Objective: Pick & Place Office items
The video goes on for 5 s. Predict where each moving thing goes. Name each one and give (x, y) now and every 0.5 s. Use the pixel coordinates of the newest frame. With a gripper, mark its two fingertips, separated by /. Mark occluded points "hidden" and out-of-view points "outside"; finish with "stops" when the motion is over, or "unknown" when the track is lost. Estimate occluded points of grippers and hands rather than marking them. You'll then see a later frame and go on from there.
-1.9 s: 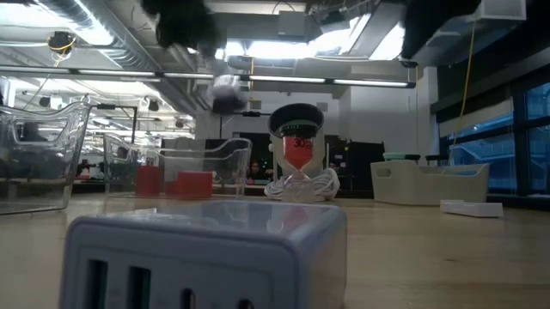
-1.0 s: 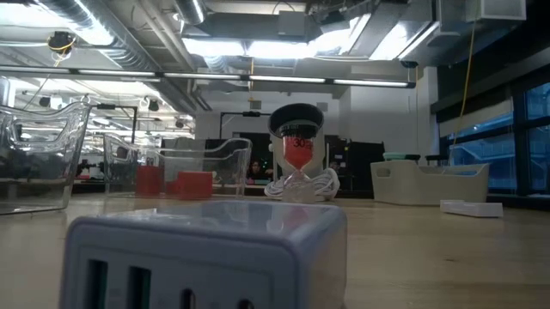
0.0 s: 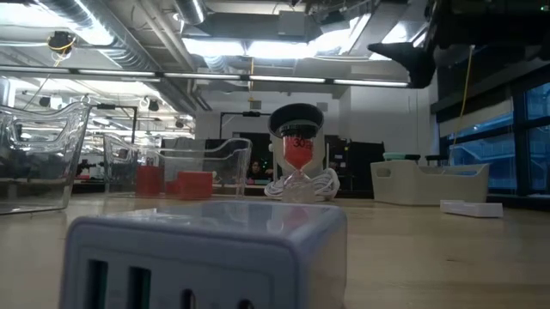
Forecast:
robot's right gripper: outside/(364, 46) outside/(341, 5) outside outside outside outside outside outside outside outside (374, 95)/(386, 107)

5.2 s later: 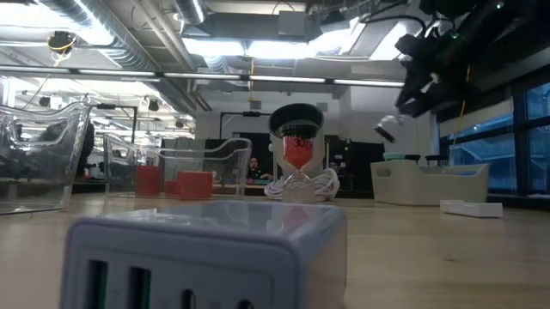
blue sand hourglass: (401, 117) (459, 142) (458, 170) (455, 176) stops
robot's left gripper: outside outside outside outside (262, 2)/outside (276, 28)/(289, 9) (272, 58)/(285, 42) (281, 90)/(296, 83) (285, 127)/(303, 122) (295, 137)/(314, 131) (301, 150)/(316, 145)
robot's right gripper: (395, 106)/(409, 114) (445, 139)/(463, 136) (444, 163)/(462, 159) (442, 167)/(464, 160) (414, 128)/(438, 126) (397, 97)/(422, 104) (385, 56)/(406, 74) (386, 63)/(406, 80) stops

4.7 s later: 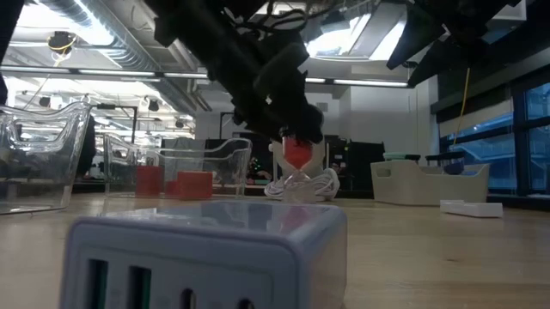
red sand hourglass: (298, 172) (300, 169) hidden hidden hidden hidden hidden hidden hidden hidden (308, 196)
robot's left gripper: (298, 145)/(317, 140) (304, 147)/(317, 142) (318, 62)/(330, 44) outside outside outside outside outside outside outside outside
robot's right gripper: (385, 66)/(405, 82) (385, 67)/(405, 82) (377, 55)/(397, 74) outside outside outside outside outside outside outside outside

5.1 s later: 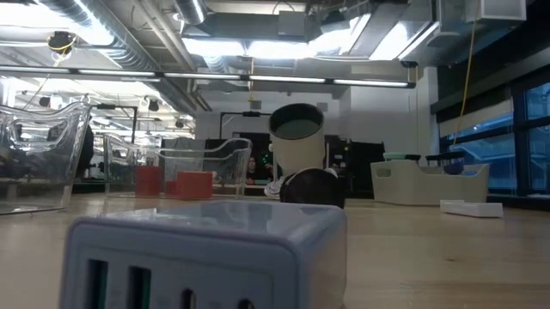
red sand hourglass: (309, 196) (306, 196) (308, 196) (308, 196) (308, 196) (306, 196) (304, 191) (308, 146) (357, 72) (407, 86) (425, 100)
robot's left gripper: outside outside outside outside outside outside outside outside outside outside (215, 21)/(225, 24)
robot's right gripper: outside (324, 7)/(341, 60) (336, 99)/(325, 109) (342, 160)/(304, 137) (324, 187)/(277, 166) (329, 213)/(286, 195) (342, 214)/(322, 206) (338, 164)/(328, 169) (383, 86)/(382, 88) (430, 90)/(436, 87) (455, 100)/(462, 102)

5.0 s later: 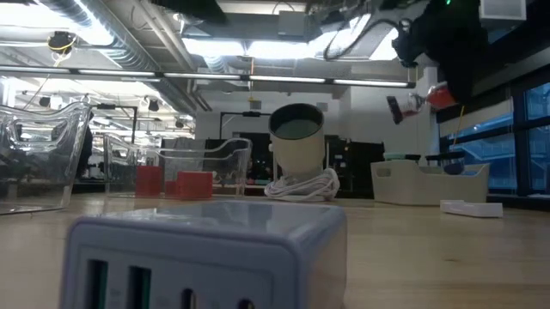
red sand hourglass: (425, 100) (446, 97) (444, 110) (434, 129) (434, 142) (434, 154) (433, 158) (432, 159) (434, 165) (436, 172) (437, 174)
robot's left gripper: (215, 21)/(225, 24) (302, 71)/(316, 84) (294, 35)/(310, 46) outside/(263, 14) outside/(257, 13) stops
robot's right gripper: (455, 100)/(462, 102) (479, 87)/(487, 92) (469, 111)/(480, 109) (457, 128)/(470, 122) (458, 144)/(468, 136) (458, 147)/(466, 138) (457, 147)/(464, 137) (456, 149)/(466, 138) (454, 156)/(461, 144) (452, 157)/(459, 144) (445, 151)/(450, 138)

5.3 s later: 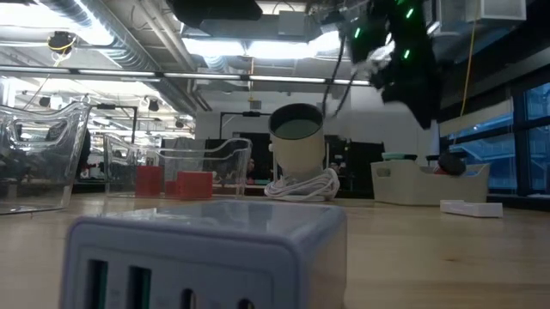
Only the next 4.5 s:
small flat white box: (471, 209) (471, 209) (471, 209) (471, 209) (470, 209) (450, 188) hidden hidden hidden hidden
robot's left gripper: outside/(256, 11) outside outside outside outside outside outside outside outside outside
robot's right gripper: (424, 126)/(433, 116) (428, 67)/(445, 71) (436, 119)/(469, 122) (453, 192)/(502, 196) (454, 208)/(491, 211) (461, 207)/(478, 207) (395, 64)/(401, 84) outside outside outside

